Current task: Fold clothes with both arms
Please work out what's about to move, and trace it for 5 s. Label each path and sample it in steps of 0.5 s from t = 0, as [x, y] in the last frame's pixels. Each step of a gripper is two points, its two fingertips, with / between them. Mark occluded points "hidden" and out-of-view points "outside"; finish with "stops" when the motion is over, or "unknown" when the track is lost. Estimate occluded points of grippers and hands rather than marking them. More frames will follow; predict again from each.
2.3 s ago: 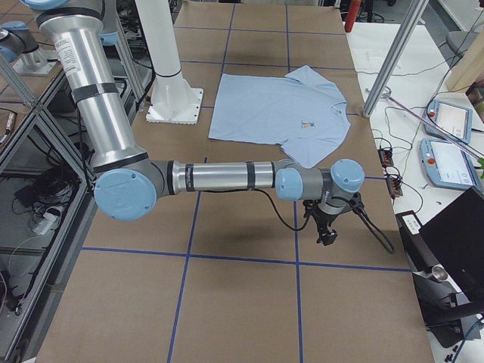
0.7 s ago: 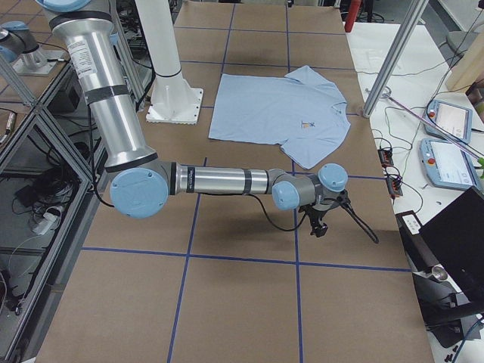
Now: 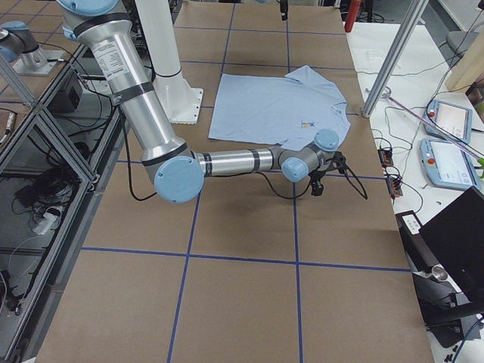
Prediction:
robot's left gripper: [284, 23]/[282, 24] [282, 29]/[279, 29] [281, 29]/[278, 29] [278, 28]/[274, 28] [277, 28]/[273, 28] [277, 28]/[273, 28] [277, 29]/[273, 29] [286, 36]/[283, 37] [292, 54]/[291, 56] [302, 57]/[302, 61] [304, 62]/[304, 66]
robot's right gripper: [309, 170]/[313, 188] [309, 158]/[309, 175] [308, 159]/[308, 174] [307, 166]/[308, 169] [308, 148]/[308, 148] [312, 127]/[312, 127] [310, 123]/[310, 124] [305, 105]/[304, 118] [293, 95]/[291, 112] [286, 91]/[284, 109] [282, 91]/[280, 110]

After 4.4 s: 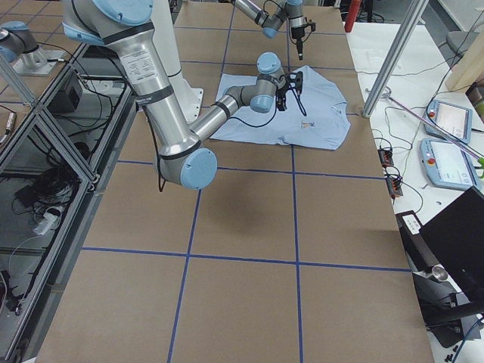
robot's left gripper: [299, 57]/[299, 60] [305, 61]/[305, 65] [303, 64]/[303, 68] [305, 66]/[305, 69] [306, 67]/[307, 70] [308, 69]/[308, 69] [313, 71]/[313, 71] [312, 80]/[312, 80] [309, 88]/[309, 88] [303, 88]/[306, 90] [288, 84]/[292, 84]
robot's right gripper: [287, 90]/[286, 108] [282, 91]/[281, 110] [281, 92]/[280, 111] [282, 93]/[280, 112] [282, 95]/[280, 113] [281, 97]/[280, 115] [282, 97]/[280, 115] [282, 97]/[280, 115] [282, 97]/[280, 115] [281, 97]/[278, 115] [256, 102]/[252, 119]

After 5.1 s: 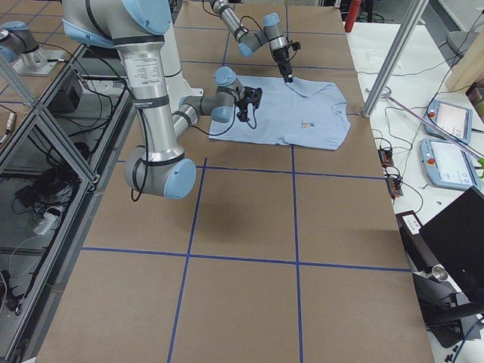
robot's left gripper: [287, 82]/[290, 82] [284, 80]/[288, 79] [284, 79]/[288, 79] [284, 79]/[288, 79] [284, 79]/[288, 79] [284, 79]/[287, 78] [267, 72]/[271, 74] [246, 66]/[249, 71] [236, 71]/[239, 76] [230, 72]/[233, 77] [226, 74]/[229, 78]
robot's right gripper: [250, 106]/[245, 122] [224, 121]/[218, 133] [217, 127]/[209, 137] [215, 131]/[209, 139] [214, 133]/[209, 140] [211, 137]/[211, 137] [212, 132]/[212, 132] stops

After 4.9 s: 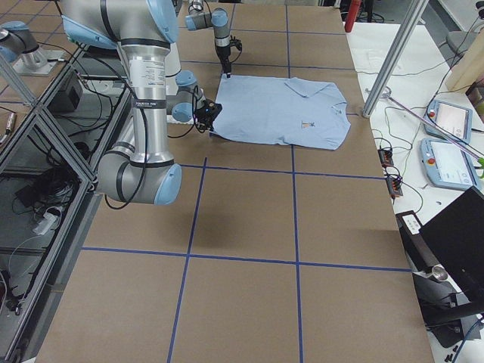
light blue t-shirt: [280, 112] [280, 112] [279, 112] [275, 113] [274, 113] [277, 113] [279, 113] [285, 113] [292, 113] [299, 113] [300, 114]
robot's left gripper: [226, 73]/[229, 78] [223, 74]/[226, 79] [224, 76]/[224, 77] [220, 76]/[220, 76] [211, 78]/[211, 78] [212, 73]/[213, 73] [230, 70]/[230, 71] [260, 69]/[260, 69] [289, 67]/[289, 67] [305, 69]/[305, 69] [312, 72]/[312, 72]
robot's right gripper: [212, 130]/[212, 130] [212, 131]/[212, 131] [213, 132]/[212, 132] [211, 135]/[211, 136] [203, 136]/[203, 136] [210, 132]/[210, 132] [230, 127]/[230, 127] [262, 127]/[262, 127] [297, 132]/[297, 132] [315, 132]/[315, 132] [320, 136]/[320, 137]

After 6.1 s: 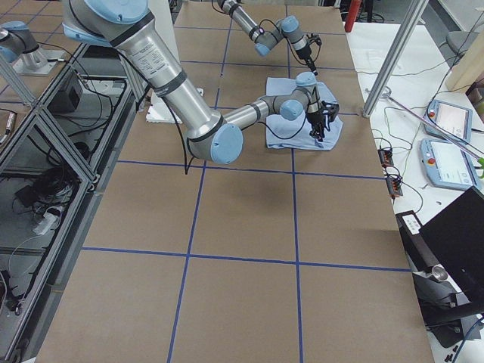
robot's right gripper: [322, 139]/[321, 141] [315, 129]/[309, 141] [287, 134]/[279, 148] [274, 136]/[266, 149] [271, 142]/[264, 152] [267, 143]/[263, 149] [265, 143]/[264, 145] [265, 143]/[265, 143] stops

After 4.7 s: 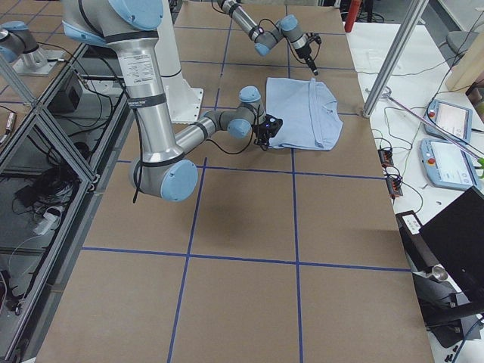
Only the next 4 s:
light blue t-shirt: [302, 114] [296, 118] [290, 121] [257, 131] [251, 132] stops
robot's left gripper: [315, 72]/[317, 75] [314, 73]/[316, 75] [314, 73]/[316, 75] [305, 73]/[307, 74] [286, 72]/[289, 72] [264, 84]/[267, 86] [256, 88]/[260, 91] [254, 88]/[257, 92] [255, 89]/[256, 91]
robot's right gripper: [268, 145]/[267, 146] [267, 143]/[267, 143] [241, 139]/[241, 139] [197, 131]/[197, 132] [196, 125]/[190, 135] [226, 125]/[216, 140] [234, 126]/[224, 141] stops

